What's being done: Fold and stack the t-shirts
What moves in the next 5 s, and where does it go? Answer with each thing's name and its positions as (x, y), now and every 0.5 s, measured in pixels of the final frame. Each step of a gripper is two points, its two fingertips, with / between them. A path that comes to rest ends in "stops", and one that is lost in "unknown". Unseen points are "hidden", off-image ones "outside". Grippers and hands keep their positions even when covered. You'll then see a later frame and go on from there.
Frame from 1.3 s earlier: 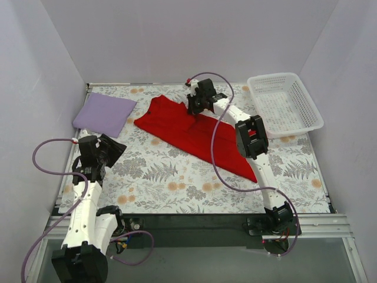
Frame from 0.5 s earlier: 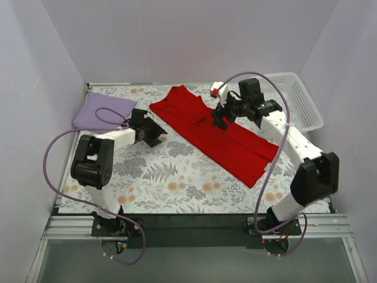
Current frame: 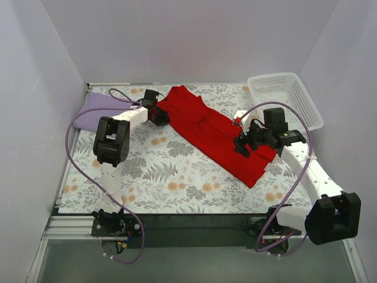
red t-shirt: (213, 133) (208, 134) (203, 135) (198, 136) (193, 147) (189, 154) stops
robot's left gripper: (168, 123)/(169, 122) (154, 124)/(156, 122) (135, 111)/(151, 104) (136, 141)/(149, 137) (142, 147)/(153, 146) (173, 163)/(183, 168) (172, 168)/(184, 171) (167, 169)/(179, 169) stops
robot's right gripper: (234, 150)/(242, 135) (237, 165)/(240, 148) (227, 182)/(228, 168) (218, 182)/(218, 182) (183, 200)/(179, 192) (232, 176)/(233, 156) (205, 120)/(212, 115) (197, 111)/(202, 111) (196, 113)/(196, 113) (197, 112)/(197, 112) (197, 107)/(197, 107)

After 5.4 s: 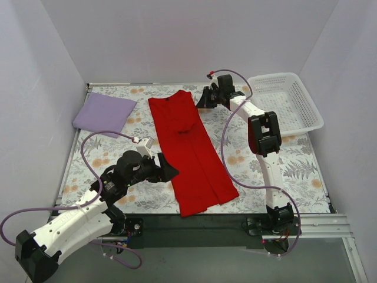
red t-shirt: (190, 153) (190, 153) (190, 153) (190, 153) (190, 153) (190, 153) (190, 153) (190, 153) (190, 153) (189, 151) (186, 145)
robot's left gripper: (166, 171)/(179, 171) (166, 171)/(179, 172) (165, 169)/(178, 171) (174, 164)/(187, 174) (195, 203)/(196, 216) (192, 204)/(194, 215) (191, 205)/(192, 212) (192, 207)/(192, 209) (191, 204)/(191, 206) (190, 206)/(190, 208) (187, 187)/(187, 189)
robot's right gripper: (197, 107)/(197, 107) (190, 110)/(190, 110) (171, 128)/(178, 121) (211, 132)/(215, 114) (239, 190)/(234, 174) (237, 193)/(232, 179) (237, 193)/(232, 180) (236, 195)/(231, 183) (233, 200)/(227, 189) (228, 195)/(228, 194) (219, 177)/(219, 177)

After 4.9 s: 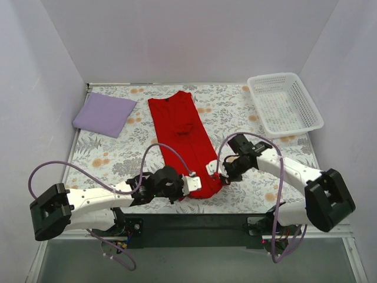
red t-shirt: (186, 146) (184, 137) (182, 132) (181, 130) (180, 130) (180, 130) (180, 130) (180, 130) (181, 132) (186, 154) (185, 149)
robot's left gripper: (188, 193)/(189, 194) (172, 153)/(173, 154) (169, 137)/(170, 138) (166, 133)/(167, 134) (160, 125)/(168, 132) (166, 135)/(174, 152) (173, 162)/(176, 175) (175, 161)/(177, 167) (176, 165)/(176, 167) (188, 199)/(187, 201) (169, 152)/(170, 153)
robot's right gripper: (222, 183)/(222, 183) (202, 140)/(202, 140) (200, 129)/(200, 129) (198, 125)/(198, 125) (195, 124)/(199, 117) (213, 141)/(211, 128) (209, 155)/(205, 144) (208, 155)/(206, 149) (208, 155)/(208, 155) (224, 183)/(224, 183) (198, 133)/(198, 133)

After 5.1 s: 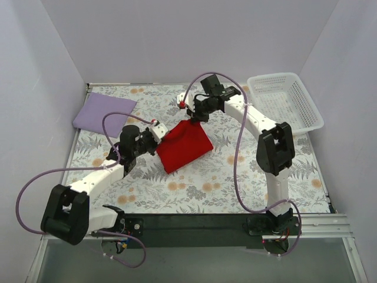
red t-shirt: (184, 145) (180, 142) (179, 140) (178, 140) (178, 140) (181, 141) (167, 137) (139, 126) (126, 117) (119, 110) (116, 109)
robot's left gripper: (164, 138)/(165, 140) (158, 132)/(159, 133) (134, 111)/(154, 113) (147, 161)/(159, 150) (150, 139)/(157, 131) (159, 136)/(160, 136) (143, 120)/(144, 120) (122, 109)/(124, 109) (112, 96)/(114, 96) (105, 88)/(106, 89) (98, 86)/(100, 87)
robot's right gripper: (191, 122)/(191, 122) (186, 118)/(186, 118) (192, 125)/(198, 116) (214, 153)/(216, 144) (220, 150)/(222, 141) (224, 148)/(227, 140) (226, 147)/(229, 139) (226, 147)/(229, 139) (226, 149)/(228, 140) stops

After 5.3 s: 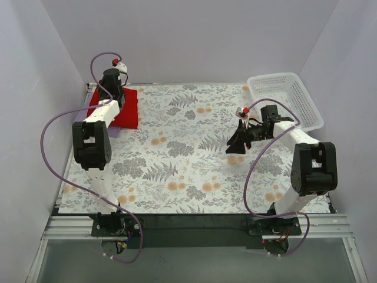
robot's left gripper: (97, 86)/(98, 87) (86, 96)/(104, 95) (105, 106)/(125, 100) (116, 132)/(126, 120) (98, 128)/(104, 115) (95, 129)/(100, 117) (96, 126)/(98, 120) (95, 118)/(96, 116) (92, 114)/(93, 112) (89, 119)/(93, 113) (103, 126)/(110, 117)
robot's right gripper: (225, 151)/(227, 144) (225, 152)/(227, 144) (230, 150)/(234, 141) (236, 150)/(242, 139) (235, 156)/(241, 145) (234, 156)/(240, 145) (234, 157)/(240, 146) (235, 157)/(240, 146) (235, 157)/(241, 147) (235, 158)/(241, 147) (239, 157)/(245, 146)

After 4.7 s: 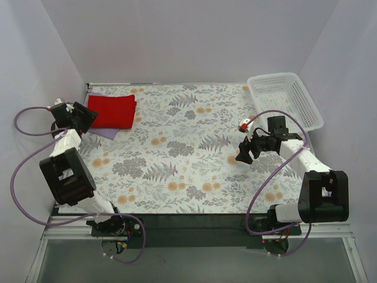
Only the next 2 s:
robot's left gripper: (92, 122)/(98, 114) (130, 128)/(140, 123) (125, 132)/(141, 130) (126, 136)/(143, 134) (126, 137)/(143, 135)
robot's right gripper: (236, 158)/(241, 147) (248, 151)/(258, 139) (275, 128)/(298, 126) (282, 130)/(305, 132) (283, 131)/(306, 133)

